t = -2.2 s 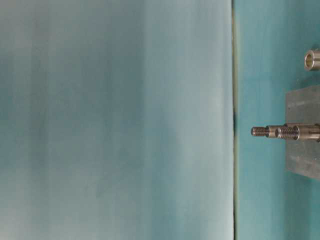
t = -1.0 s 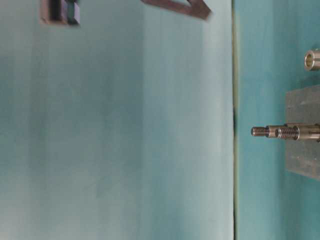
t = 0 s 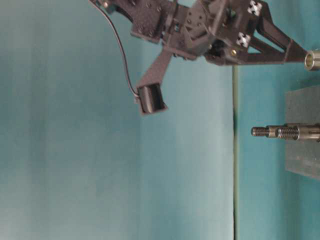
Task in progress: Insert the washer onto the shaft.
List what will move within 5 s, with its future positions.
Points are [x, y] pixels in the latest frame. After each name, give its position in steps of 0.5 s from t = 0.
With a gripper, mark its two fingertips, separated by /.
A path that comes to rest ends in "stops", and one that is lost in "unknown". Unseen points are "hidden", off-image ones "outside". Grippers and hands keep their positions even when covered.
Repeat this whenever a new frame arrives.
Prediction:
small metal ring washer: [313, 60] [313, 60] [313, 60] [312, 60] [257, 98] [238, 124] [248, 130] [255, 130] [275, 131] [282, 131] [282, 131]
robot's right gripper: [303, 60]/[279, 62] outside/[297, 63] outside/[305, 67] outside/[308, 64] [254, 104]/[245, 103] [238, 137]/[231, 134] [249, 137]/[240, 135] [257, 137]/[248, 135] [268, 136]/[251, 131] [269, 137]/[250, 131] [283, 144]/[263, 137]

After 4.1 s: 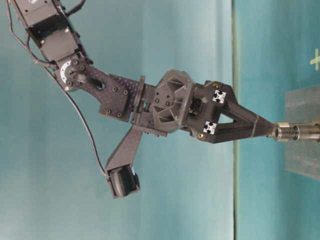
large metal ring washer: hidden hidden hidden hidden hidden hidden hidden hidden hidden [266, 104] [259, 118]
robot's right gripper: [270, 135]/[251, 130] [269, 137]/[250, 131] [285, 149]/[265, 142] [274, 134]/[257, 127] [279, 86]/[259, 87] outside/[310, 46] outside outside outside outside/[316, 62] [248, 128]/[241, 126]

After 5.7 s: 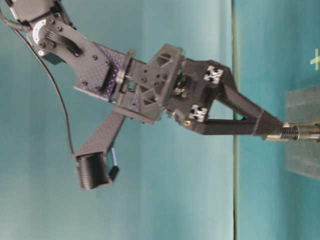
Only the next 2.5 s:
large metal ring washer: [273, 130] [279, 131] [287, 133] [300, 134] [313, 133] [313, 133]
robot's right gripper: [275, 134]/[265, 131] [285, 140]/[274, 138] [290, 137]/[278, 135] [315, 140]/[282, 135] outside/[297, 138] unknown

